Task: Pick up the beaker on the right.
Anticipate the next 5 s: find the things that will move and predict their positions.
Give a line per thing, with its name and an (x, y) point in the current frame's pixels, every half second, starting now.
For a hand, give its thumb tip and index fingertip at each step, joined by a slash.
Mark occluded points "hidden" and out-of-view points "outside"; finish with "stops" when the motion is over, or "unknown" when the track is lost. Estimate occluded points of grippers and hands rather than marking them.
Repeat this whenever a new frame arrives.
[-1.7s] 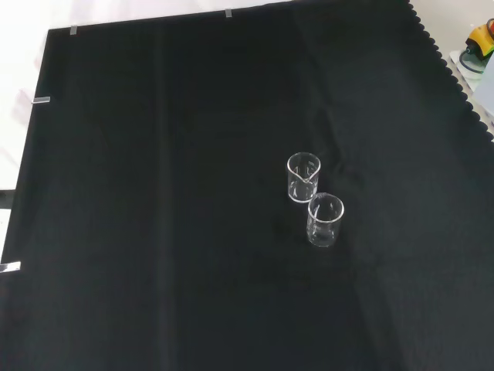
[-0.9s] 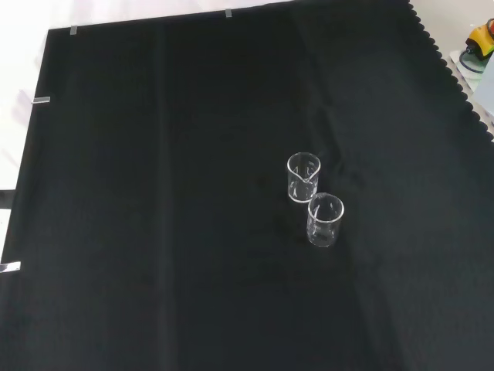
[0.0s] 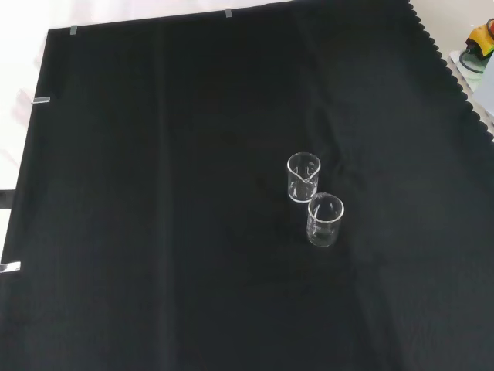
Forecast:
white and black robot hand: outside outside outside (358, 38)/(301, 18) (342, 59)/(285, 42) (336, 73)/(278, 57) (332, 86)/(273, 73) (327, 98)/(268, 88) (324, 109)/(265, 100) (323, 119)/(264, 112) (321, 126)/(262, 122)

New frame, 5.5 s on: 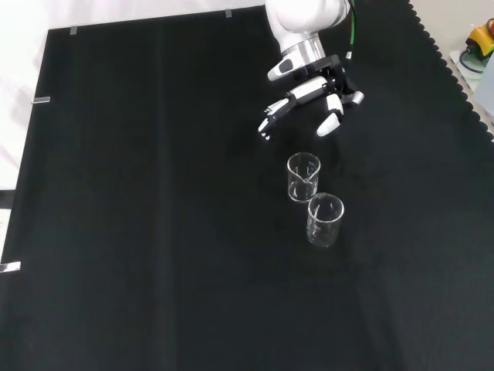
white and black robot hand: (319, 134)/(260, 131) (322, 137)/(261, 136) (326, 143)/(262, 138) (324, 145)/(259, 134) (324, 145)/(262, 137) (325, 144)/(265, 139) (326, 144)/(268, 141) (326, 147)/(268, 144) (325, 151)/(268, 148) (325, 158)/(268, 158) (325, 163)/(268, 164)

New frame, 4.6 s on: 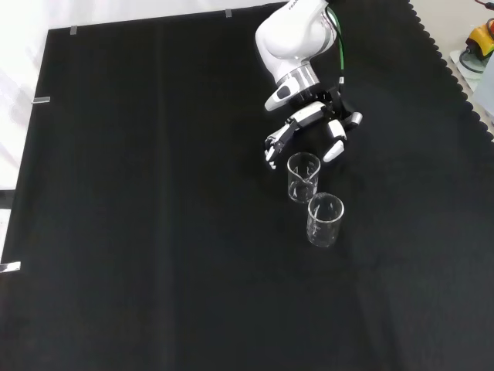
white and black robot hand: (325, 160)/(268, 160) (325, 164)/(268, 165) (325, 167)/(269, 170) (326, 171)/(271, 175) (326, 165)/(272, 170) (327, 161)/(273, 167) (327, 175)/(273, 180) (327, 176)/(273, 181) (327, 177)/(273, 183) (326, 180)/(277, 186) (325, 182)/(284, 189)

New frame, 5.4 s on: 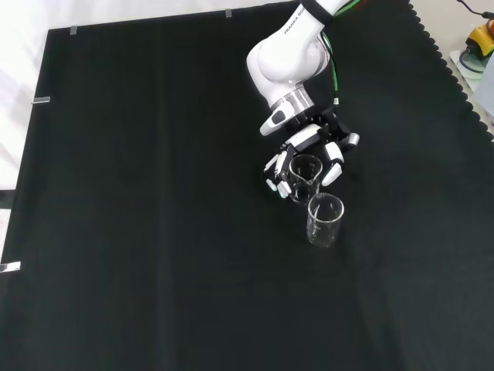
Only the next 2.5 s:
clear glass beaker: (305, 179) (310, 175) (311, 172) (313, 168) (316, 162) (319, 156)
white and black robot hand: (323, 184)/(289, 191) (331, 184)/(294, 185) (335, 181)/(293, 181) (339, 178)/(295, 176) (342, 170)/(297, 171) (346, 164)/(302, 165)

